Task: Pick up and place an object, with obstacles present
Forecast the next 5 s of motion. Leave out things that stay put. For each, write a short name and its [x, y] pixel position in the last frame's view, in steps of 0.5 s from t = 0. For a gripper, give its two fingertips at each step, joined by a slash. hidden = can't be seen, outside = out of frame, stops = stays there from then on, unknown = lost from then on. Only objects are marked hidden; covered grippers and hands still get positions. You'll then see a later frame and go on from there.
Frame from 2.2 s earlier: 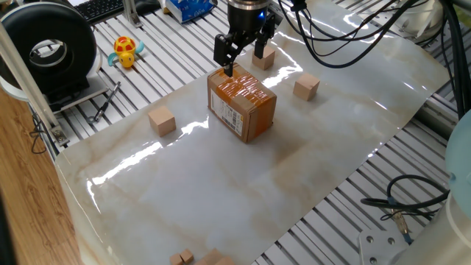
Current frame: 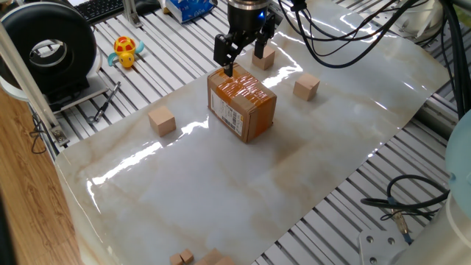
gripper: [228, 73]/[257, 58] [228, 73]/[257, 58] [228, 73]/[257, 58] [230, 69]/[244, 61] [226, 65]/[239, 57] [231, 63]/[244, 55] [235, 63]/[251, 52] [231, 60]/[248, 51] [240, 59]/[256, 49] [246, 56]/[264, 46] [253, 43]/[270, 34]

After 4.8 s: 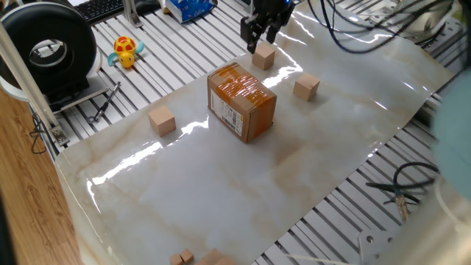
gripper: [250, 51]/[267, 42] [257, 38]/[272, 30] [261, 38]/[275, 30] [266, 42]/[280, 35] [264, 45]/[278, 38] [261, 48]/[275, 41] [262, 53]/[277, 46] [260, 53]/[276, 45] [256, 52]/[271, 43] [257, 54]/[271, 45] [257, 57]/[270, 48]

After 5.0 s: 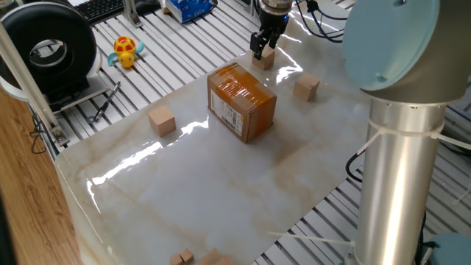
wooden cube: [263, 57] [263, 55] [264, 49] [265, 41] [263, 33] [257, 28] [246, 36] [235, 47] [219, 65] [202, 79] [194, 100]
gripper: [257, 57]/[270, 48] [261, 53]/[261, 53] [263, 47]/[263, 47] [265, 39]/[266, 39] [261, 33]/[261, 33] [255, 24]/[255, 24] [249, 29]/[250, 29] [233, 40]/[233, 40] [217, 59]/[217, 59] [200, 74]/[200, 73] [196, 91]/[196, 91]

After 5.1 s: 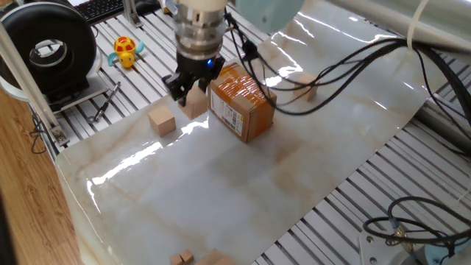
wooden cube: [193, 104] [186, 113] [187, 116] [190, 123] [192, 129] [191, 136] [189, 149] [192, 156] stops
gripper: [191, 98]/[191, 98] [182, 107]/[183, 107] [187, 111]/[188, 111] [192, 117]/[193, 117] [188, 123]/[188, 123] [188, 132]/[189, 132] [185, 146]/[186, 145] [181, 154]/[196, 146] [183, 154]/[196, 146] [180, 156]/[199, 144] [177, 156]/[199, 141]

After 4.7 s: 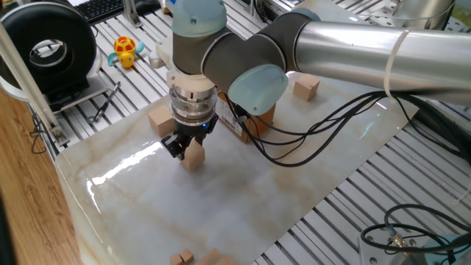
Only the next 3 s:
gripper: [179, 156]/[199, 143] [176, 156]/[199, 140] [176, 155]/[200, 138] [175, 150]/[200, 133] [188, 132]/[189, 132] [187, 119]/[187, 119] [196, 119]/[196, 119]

